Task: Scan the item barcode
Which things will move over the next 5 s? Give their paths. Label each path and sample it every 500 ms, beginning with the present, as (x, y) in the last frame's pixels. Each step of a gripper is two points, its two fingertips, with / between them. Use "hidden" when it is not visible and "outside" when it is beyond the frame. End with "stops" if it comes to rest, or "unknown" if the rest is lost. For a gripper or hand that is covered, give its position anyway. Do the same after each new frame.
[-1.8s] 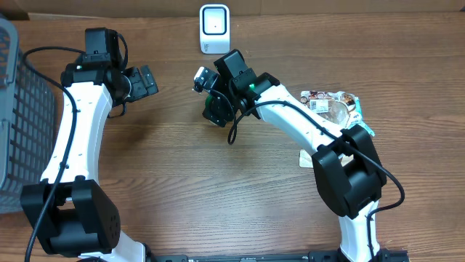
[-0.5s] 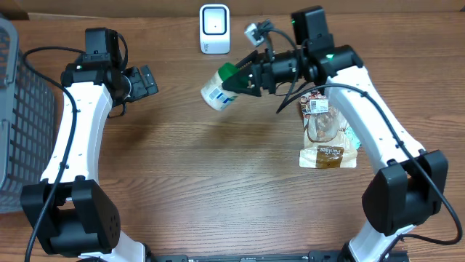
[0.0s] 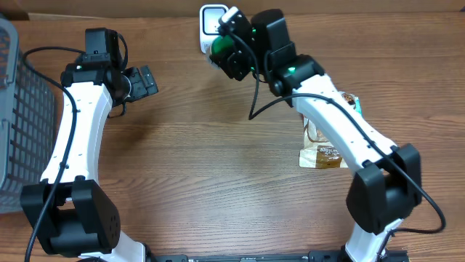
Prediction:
white jar with green lid: (219, 52) (220, 10) (216, 11) (211, 17) (196, 46) (223, 95) (285, 107) (296, 106) stops
robot's right gripper: (216, 56)/(232, 41) (217, 18)/(231, 2) (217, 31)/(224, 15) (214, 21)/(221, 4) (201, 36)/(210, 19) (214, 104)/(228, 92) (290, 95)/(309, 93) (280, 79)/(312, 75) (291, 79)/(328, 83) (275, 48)/(320, 41) (326, 75)/(370, 69)

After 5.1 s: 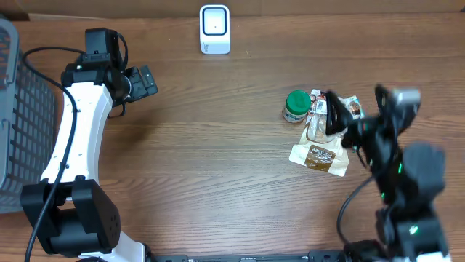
robot's left gripper: (116, 100)/(150, 86) (116, 100)/(150, 86) (116, 100)/(150, 86) (116, 100)/(150, 86) (122, 81)/(162, 70) (96, 116)/(139, 105) (112, 136)/(155, 137) (123, 152)/(163, 155) stops
robot's right gripper: (330, 96)/(373, 90) (323, 143)/(360, 136) (320, 150)/(356, 144) stops

